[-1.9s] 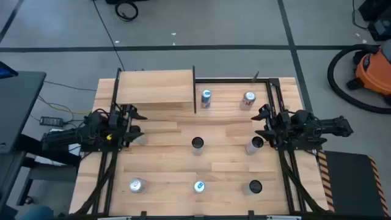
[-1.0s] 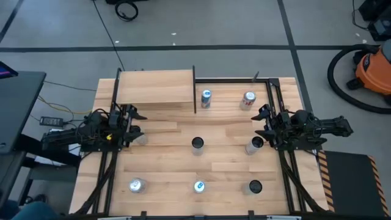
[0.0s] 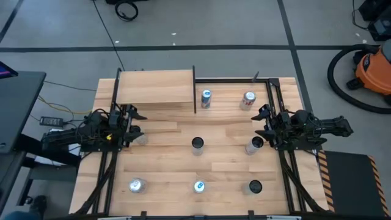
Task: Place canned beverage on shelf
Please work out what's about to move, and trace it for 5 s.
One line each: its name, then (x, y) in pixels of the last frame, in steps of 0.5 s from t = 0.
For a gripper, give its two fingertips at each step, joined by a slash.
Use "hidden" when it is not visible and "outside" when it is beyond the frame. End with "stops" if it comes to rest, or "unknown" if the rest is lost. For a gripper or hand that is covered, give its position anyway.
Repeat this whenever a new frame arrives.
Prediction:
robot's left gripper: (148, 119)/(144, 133) (148, 119)/(144, 133) (148, 119)/(144, 133) (148, 119)/(144, 133) (148, 119)/(144, 133) (148, 119)/(144, 133) (149, 117)/(147, 132) (151, 114)/(149, 128) (168, 102)/(168, 116) (184, 89)/(186, 103) (195, 80)/(198, 94)

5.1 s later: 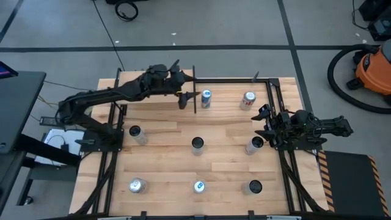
robot's left gripper: (197, 80)/(201, 93) (204, 81)/(207, 94) (204, 71)/(208, 84) (201, 71)/(205, 85) (183, 86)/(186, 98) (163, 111)/(165, 124) (152, 115)/(155, 128) (141, 115)/(144, 128) (135, 110)/(139, 123) (133, 119)/(137, 131) (136, 124)/(140, 136)

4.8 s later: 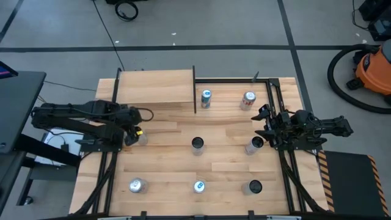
silver can with black lid: (138, 135) (139, 135) (140, 135) (140, 135) (140, 135) (141, 135) (141, 135) (140, 130) (138, 121) (141, 106) (141, 86)
robot's left gripper: (136, 124)/(139, 136) (135, 123)/(139, 135) (136, 125)/(140, 136) (137, 125)/(141, 136) (137, 125)/(142, 136) (137, 126)/(142, 137) (138, 127)/(141, 136) (137, 127)/(141, 137) (132, 117)/(136, 126) (137, 97)/(142, 106) (136, 72)/(143, 81)

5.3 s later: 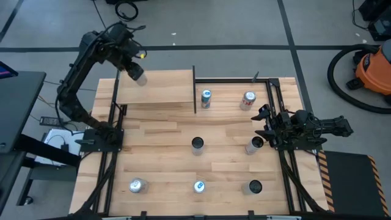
silver can with black lid: (137, 75) (129, 70) stops
robot's left gripper: (131, 66)/(139, 72) (122, 61)/(130, 67) (121, 62)/(130, 67) (121, 62)/(130, 67) (123, 65)/(131, 70) (122, 65)/(131, 70) (122, 64)/(131, 71) (123, 63)/(131, 70) (122, 61)/(131, 68) stops

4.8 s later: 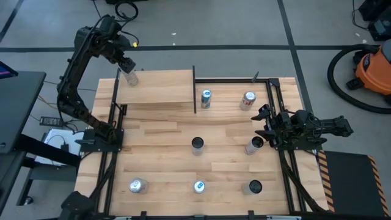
robot's left gripper: (121, 59)/(131, 67) (126, 59)/(135, 67) (141, 67)/(148, 76) (158, 82)/(162, 93) (176, 100)/(178, 113) (193, 125)/(193, 139) (199, 134)/(198, 148) (200, 135)/(198, 148) (200, 138)/(198, 150) stops

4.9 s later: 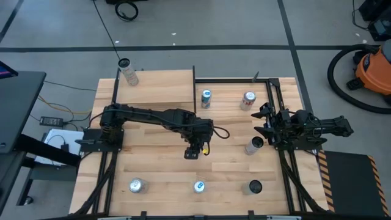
robot's left gripper: (199, 138)/(198, 151) (200, 137)/(199, 150) (200, 137)/(199, 149) (199, 136)/(199, 148) (200, 136)/(200, 149) (202, 130)/(202, 143) (203, 132)/(205, 145) (201, 129)/(203, 146) (199, 131)/(201, 147) (198, 134)/(200, 150) (201, 133)/(203, 149)

